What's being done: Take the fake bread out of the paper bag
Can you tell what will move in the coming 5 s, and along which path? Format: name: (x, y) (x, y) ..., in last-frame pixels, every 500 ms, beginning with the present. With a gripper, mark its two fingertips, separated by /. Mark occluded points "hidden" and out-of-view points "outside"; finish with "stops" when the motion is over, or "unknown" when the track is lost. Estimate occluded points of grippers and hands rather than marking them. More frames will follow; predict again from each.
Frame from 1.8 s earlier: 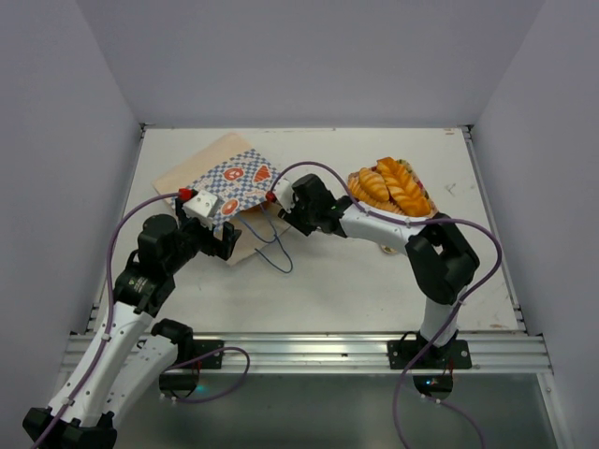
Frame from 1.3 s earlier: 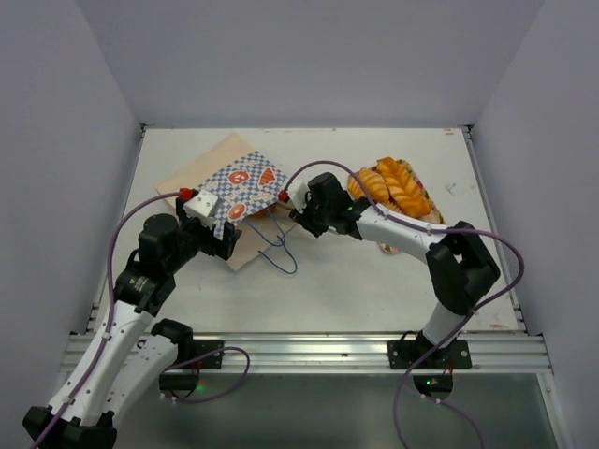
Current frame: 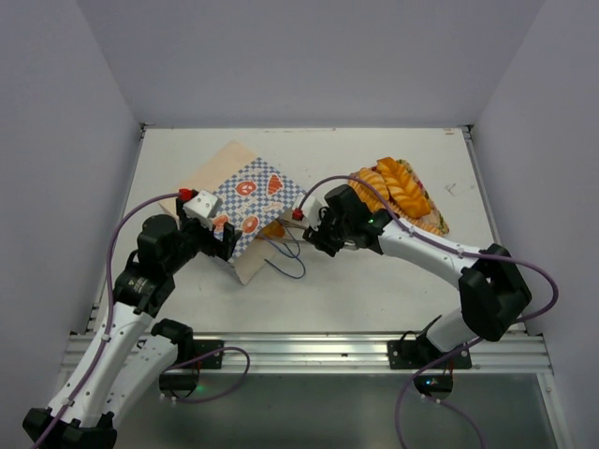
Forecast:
checkered paper bag: (233, 209) (233, 209) (233, 209) (232, 210) (237, 210) (237, 210) (237, 210) (236, 209) (233, 204) (234, 196) (234, 190)
metal tongs: (313, 236) (307, 233) (303, 231) (306, 233) (316, 231) (325, 229) (330, 228) (335, 229) (342, 234) (367, 237) (392, 239)
scored bread loaf: (253, 219) (253, 219) (252, 219) (252, 220) (258, 220) (265, 219) (269, 218) (273, 218) (285, 222) (310, 220) (337, 215)
robot's left gripper: (212, 213)/(241, 231) (212, 213)/(241, 231) (212, 213)/(241, 231) (213, 213)/(242, 231) (224, 218)/(249, 240) (229, 222)/(254, 242) (233, 229)/(257, 246) (236, 233)/(248, 241) (242, 227)/(242, 227) (243, 218)/(243, 218) (237, 199)/(237, 199)
robot's right gripper: (317, 247)/(322, 234) (309, 244)/(315, 229) (307, 243)/(313, 228) (314, 238)/(315, 234) (320, 236)/(323, 229) (329, 236)/(332, 228) (333, 234)/(336, 226) (339, 235)/(343, 227) (351, 241)/(355, 233) (384, 245)/(387, 236) (407, 252)/(413, 242)

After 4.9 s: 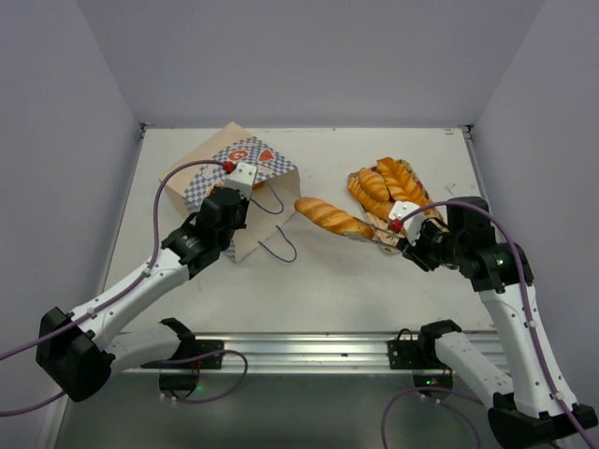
checkered paper bag: (234, 190) (236, 189) (242, 193) (247, 197) (249, 199) (250, 199) (251, 200) (252, 202) (259, 202) stops
metal tongs: (389, 239) (416, 232) (423, 230) (430, 229) (432, 227) (432, 224) (432, 224) (384, 227) (331, 222) (304, 207) (294, 201)
scored bread loaf: (333, 218) (371, 193) (384, 190) (397, 187) stops
flat braided bread: (238, 185) (239, 184) (245, 187) (251, 189) (253, 190) (254, 191) (254, 192) (257, 194) (262, 194) stops
robot's left gripper: (238, 200)/(238, 200) (239, 198)/(239, 198) (239, 200)/(239, 200) (240, 202)/(240, 202) (240, 202)/(240, 202) (240, 202)/(240, 202) (240, 202)/(240, 202) (242, 205)/(242, 205) (252, 199)/(252, 199) (260, 198)/(260, 198) (259, 196)/(259, 196)
robot's right gripper: (405, 252)/(410, 243) (427, 241)/(435, 233) (445, 224)/(455, 220) (434, 233)/(443, 229) (431, 232)/(446, 225) (430, 229)/(446, 221) (429, 229)/(446, 221) (398, 236)/(404, 220) (335, 233)/(337, 219) (324, 210)/(328, 197) (318, 208)/(323, 194)

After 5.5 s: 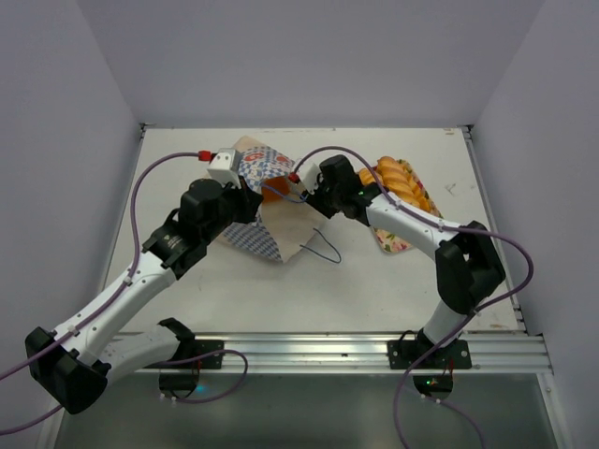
checkered paper bag: (265, 199) (264, 198) (264, 197) (264, 197) (265, 197) (270, 197) (278, 205) stops
metal tongs: (306, 196) (309, 197) (313, 197) (316, 199) (322, 200) (327, 213) (321, 222) (320, 217) (317, 216) (312, 215) (306, 213)
flat braided bread: (262, 192) (263, 191) (263, 191) (263, 191) (263, 191) (267, 192) (279, 201) stops
robot's right gripper: (320, 205)/(327, 193) (315, 212)/(324, 202) (316, 212)/(325, 203) (319, 215)/(322, 212) (324, 210)/(328, 206) (337, 220)/(339, 214) (316, 217)/(316, 212) (323, 212)/(322, 206) (327, 220)/(326, 208) (326, 222)/(324, 207) (324, 220)/(322, 204)

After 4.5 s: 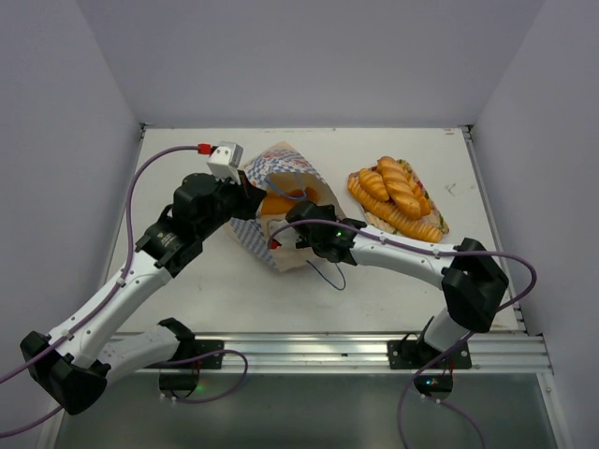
metal tongs: (312, 215) (305, 213) (301, 211) (299, 210) (304, 211) (312, 213) (320, 222) (324, 227) (325, 229) (326, 231) (332, 230)
flat braided bread: (283, 202) (283, 201) (283, 201) (283, 201) (283, 202) (285, 206) (293, 219) (298, 225) stops
robot's right gripper: (325, 222)/(324, 207) (323, 219)/(322, 204) (321, 219)/(320, 204) (321, 219)/(320, 211) (321, 217)/(320, 210) (323, 223)/(323, 216) (328, 233)/(328, 226) (329, 242)/(329, 229) (332, 245)/(331, 230) (333, 235)/(333, 229) (330, 233)/(330, 227)

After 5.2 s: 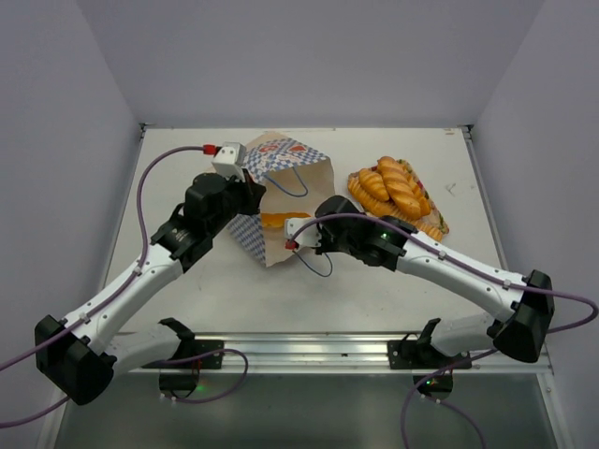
checkered paper bag: (278, 196) (272, 188) (264, 178) (262, 173) (264, 171) (263, 176) (260, 184) (260, 185) (259, 188) stops
metal tongs: (337, 228) (351, 224) (373, 220) (394, 224) (409, 230) (411, 238) (410, 242) (417, 240) (424, 237) (426, 233) (430, 228)
flat braided bread: (296, 222) (290, 213) (308, 202) (337, 199) (364, 202) (372, 220) (380, 234) (387, 234) (392, 230) (393, 226) (396, 222)
robot's left gripper: (264, 187)/(264, 187) (253, 178)/(253, 178) (238, 166)/(238, 166) (227, 159)/(227, 159) (226, 158)/(226, 158) (223, 168)/(223, 168) (220, 174)/(220, 174) (221, 175)/(221, 175) stops
robot's right gripper: (335, 230)/(335, 224) (355, 226)/(356, 220) (384, 229)/(386, 223) (421, 227)/(425, 221) (434, 239)/(438, 234) (430, 266)/(434, 261) (435, 267)/(439, 262) (440, 265)/(444, 261) (443, 257)/(447, 253) (444, 252)/(448, 248) (447, 250)/(454, 244)

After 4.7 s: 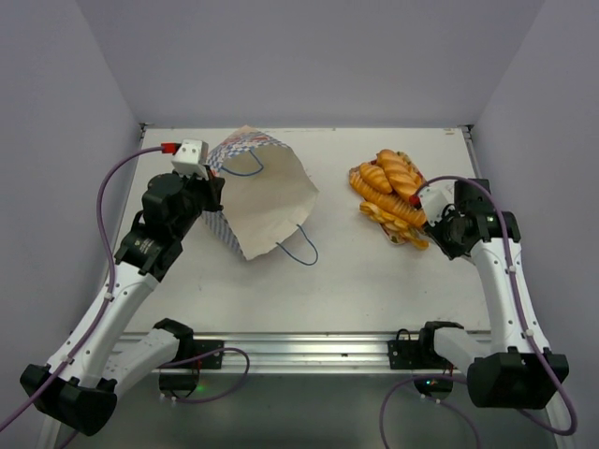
checkered paper bag: (259, 192) (259, 192) (259, 192) (260, 193) (266, 204) (265, 218) (260, 162) (254, 148) stops
metal tongs: (427, 231) (432, 226) (436, 222) (441, 220) (441, 227) (424, 229) (412, 212) (405, 214) (384, 229) (369, 249) (366, 258)
flat braided bread: (394, 224) (397, 220) (400, 216) (403, 215) (401, 215) stops
robot's left gripper: (223, 178)/(223, 178) (223, 178)/(223, 178) (223, 178)/(223, 178) (224, 179)/(224, 179) (232, 186)/(232, 186) (230, 183)/(230, 183) (229, 138)/(229, 138) (206, 134)/(222, 131) (175, 113)/(207, 111) (160, 189)/(195, 186) (181, 210)/(212, 209)
robot's right gripper: (445, 250)/(451, 245) (448, 247)/(457, 240) (450, 241)/(460, 233) (454, 234)/(464, 227) (457, 234)/(463, 230) (424, 239)/(429, 234) (412, 214)/(416, 210) (408, 220)/(412, 217) (381, 240)/(385, 236) (371, 256)/(380, 245) (376, 255)/(396, 230)

